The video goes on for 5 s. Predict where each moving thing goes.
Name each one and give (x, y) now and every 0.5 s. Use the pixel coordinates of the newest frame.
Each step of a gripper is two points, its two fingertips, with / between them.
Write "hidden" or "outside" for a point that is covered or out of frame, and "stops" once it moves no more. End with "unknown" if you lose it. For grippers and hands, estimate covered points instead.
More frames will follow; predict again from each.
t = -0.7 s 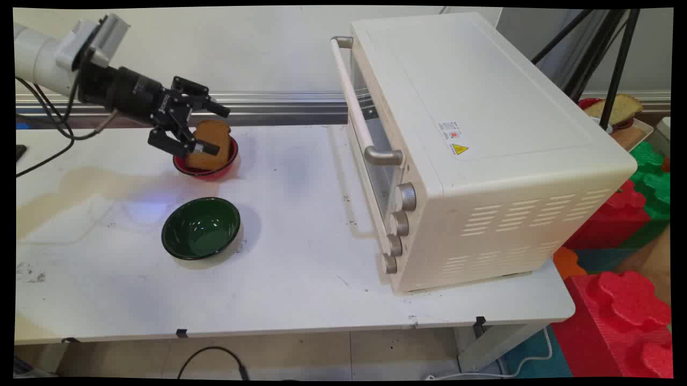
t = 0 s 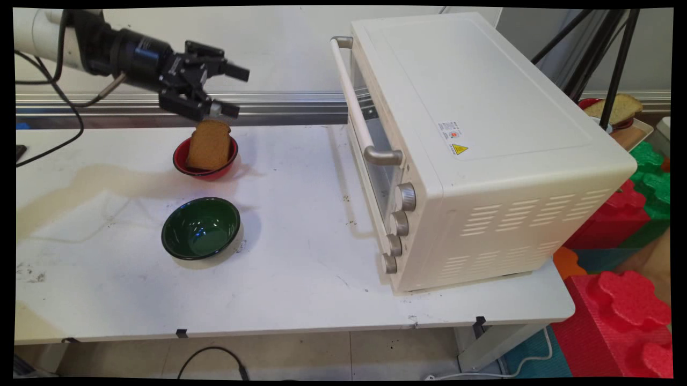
glass oven door with handle: (368, 135) (368, 135) (368, 135) (368, 135) (368, 135) (368, 135) (362, 136) (351, 138) (341, 143) (331, 149) (321, 157)
black robot gripper: (248, 75)/(238, 112) (281, 55)/(276, 90) (311, 50)/(310, 79) (340, 58)/(340, 76) (353, 71)/(350, 80) (360, 82)/(356, 88) (355, 89)/(351, 96) (340, 98)/(337, 104) (322, 107)/(319, 113) (303, 119)/(300, 125) (286, 132)/(283, 139)

